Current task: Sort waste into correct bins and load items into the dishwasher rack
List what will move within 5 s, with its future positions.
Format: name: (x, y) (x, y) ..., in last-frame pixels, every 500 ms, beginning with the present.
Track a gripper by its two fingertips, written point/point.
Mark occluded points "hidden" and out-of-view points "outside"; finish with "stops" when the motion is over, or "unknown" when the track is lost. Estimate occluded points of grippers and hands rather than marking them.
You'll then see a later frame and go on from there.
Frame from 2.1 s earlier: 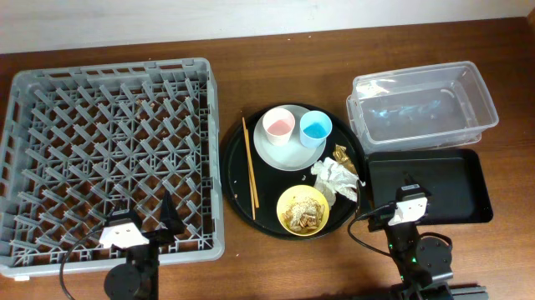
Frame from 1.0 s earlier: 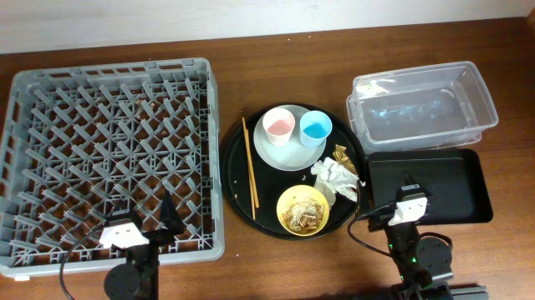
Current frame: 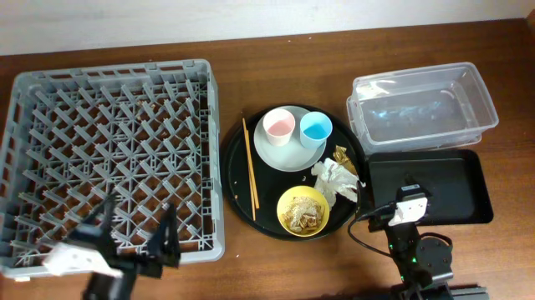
wooden chopstick: (250, 163) (250, 163) (250, 163) (250, 163) (250, 163) (249, 163) (207, 143) (197, 138) stops
robot's left gripper: (115, 191)/(169, 200) (212, 159)/(226, 156) (234, 159)/(243, 159) (245, 163)/(253, 162) (249, 166)/(255, 166) (249, 171)/(250, 170) (203, 129)/(203, 129) (199, 146)/(203, 146) (250, 150)/(260, 151) (254, 161)/(263, 162) (252, 154)/(252, 154)

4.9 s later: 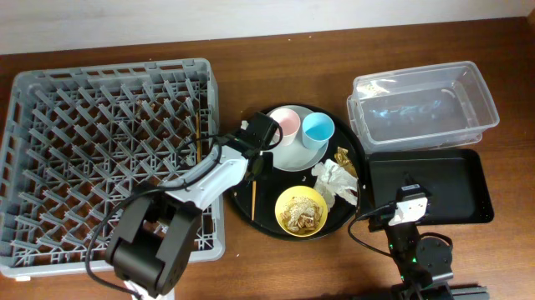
wooden chopstick: (255, 176) (201, 154) stops
blue cup: (318, 130) (319, 130) (319, 130) (319, 130) (319, 130) (320, 136) (320, 142) stops
yellow bowl: (301, 211) (301, 211) (301, 211) (301, 211) (301, 211) (294, 210) (288, 210) stops
crumpled white napkin: (335, 182) (335, 182) (335, 182) (336, 182) (337, 182) (341, 170) (345, 158) (355, 173) (342, 205) (349, 216) (346, 215)
gold wrapper: (346, 167) (346, 167) (346, 167) (346, 168) (348, 169) (346, 181) (345, 193) (344, 197) (346, 199) (349, 200) (346, 196)
food scraps: (301, 215) (301, 215) (301, 215) (301, 215) (301, 215) (294, 215) (288, 214) stops
robot's left gripper: (256, 170)/(256, 170) (204, 152)/(204, 152) (196, 154)/(207, 153) (126, 137)/(173, 121) stops
robot's right gripper: (360, 182)/(402, 173) (360, 182)/(402, 173) (360, 182)/(402, 173) (360, 182)/(402, 173) (369, 180)/(413, 172) (327, 173)/(362, 169) (336, 183)/(337, 183) (378, 133)/(379, 133) (337, 195)/(350, 196) (340, 191)/(363, 192) (339, 181)/(339, 181)

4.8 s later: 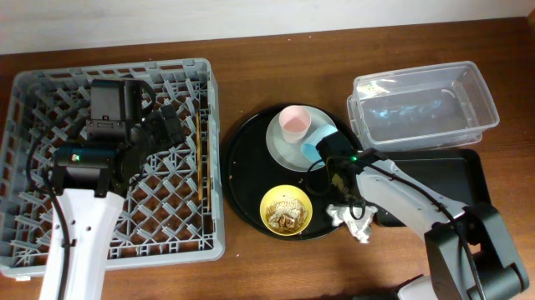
yellow bowl: (286, 210) (286, 210) (286, 210) (286, 210) (286, 210) (286, 210) (286, 210) (289, 211) (363, 182) (425, 160) (437, 167)
crumpled white napkin: (353, 219) (337, 208) (334, 208) (353, 174) (380, 134) (391, 118) stops
gold wrapper: (348, 197) (344, 195) (344, 190) hidden (432, 115) stops
food scraps: (286, 214) (286, 214) (286, 214) (286, 214) (286, 214) hidden hidden hidden hidden (429, 172) (421, 191)
robot's right gripper: (344, 198)/(353, 198) (336, 189)/(364, 186) (324, 183)/(355, 184) (332, 202)/(335, 203) (405, 99)/(422, 107) (264, 207)/(285, 194) (249, 226)/(264, 215) (268, 227)/(269, 227) (406, 164)/(406, 164) (425, 150)/(425, 150) (459, 159)/(459, 159)

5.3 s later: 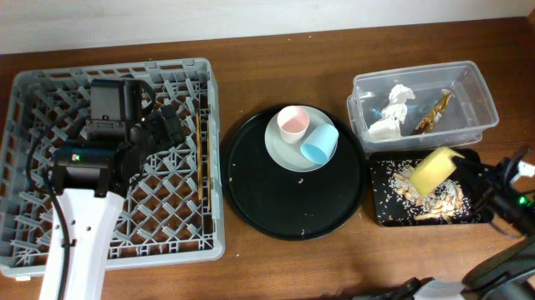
pink cup: (293, 124) (293, 124) (293, 124) hidden hidden (293, 124) hidden hidden hidden (215, 130) (156, 178)
blue cup: (319, 144) hidden hidden hidden hidden (318, 133) hidden hidden hidden (324, 135) (324, 135)
yellow bowl: (435, 171) (370, 187) (306, 203) (289, 208) stops
robot's left gripper: (126, 137)/(173, 121) (126, 137)/(173, 121) (126, 137)/(173, 121) (126, 137)/(173, 121) (126, 137)/(173, 121) (126, 137)/(173, 121) (126, 137)/(173, 121) (226, 119)/(252, 139) (280, 142)/(282, 177) (179, 153)/(201, 152) (141, 187)/(166, 180)
robot's right gripper: (453, 157)/(453, 157) (283, 201)/(283, 201) (320, 153)/(338, 146) (314, 147)/(330, 141) (331, 135)/(338, 133) (290, 133)/(311, 131) (285, 131)/(285, 131) (307, 141)/(307, 141) (291, 160)/(291, 160) (322, 144)/(337, 129) (350, 160)/(388, 146)

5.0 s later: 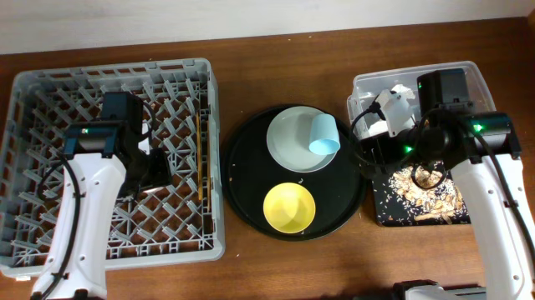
pink cup: (152, 181) (157, 198) (165, 208) (165, 208) (165, 208) (165, 208) (165, 208) hidden hidden hidden (165, 208)
yellow bowl: (289, 208) (289, 208) (289, 208) (288, 207) (283, 201) (278, 195) (273, 194) (256, 156) (231, 137) (205, 148) (181, 158)
robot's left gripper: (142, 187)/(167, 180) (151, 207)/(176, 200) (170, 181)/(199, 175) (266, 207)/(283, 211) (263, 208)/(263, 208) (251, 189)/(273, 194) (294, 205)/(294, 205) (287, 208)/(287, 208) (203, 131)/(203, 131) (147, 143)/(144, 133) (222, 155)/(222, 155)

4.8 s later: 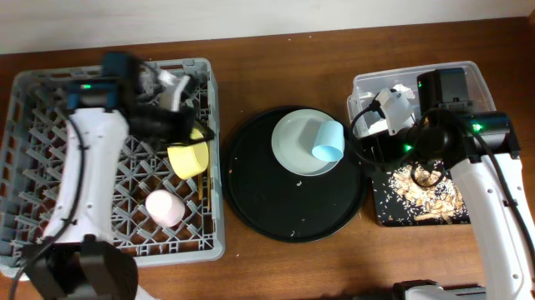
blue cup: (329, 142) (329, 142) (329, 142) hidden (292, 163) (253, 195) (267, 210) (267, 163) (257, 162) (252, 159) (153, 90)
yellow bowl: (189, 154) (168, 164) stops
robot's left gripper: (208, 133)/(208, 133) (154, 150)/(154, 150) (166, 131)/(204, 121) (188, 131)/(221, 130) (191, 140)/(223, 139) (210, 141)/(234, 154) (174, 161)/(213, 164) (233, 150)/(244, 179) (254, 165)/(259, 187) (244, 155)/(250, 177) (139, 104)/(162, 98)
robot's right gripper: (350, 157)/(388, 144) (350, 157)/(387, 144) (309, 147)/(342, 134) (288, 144)/(319, 159) (314, 119)/(314, 119) (294, 182)/(309, 170) (265, 204)/(265, 204) (285, 167)/(285, 167) (285, 174)/(277, 157) (278, 190)/(278, 189) (310, 154)/(344, 140)

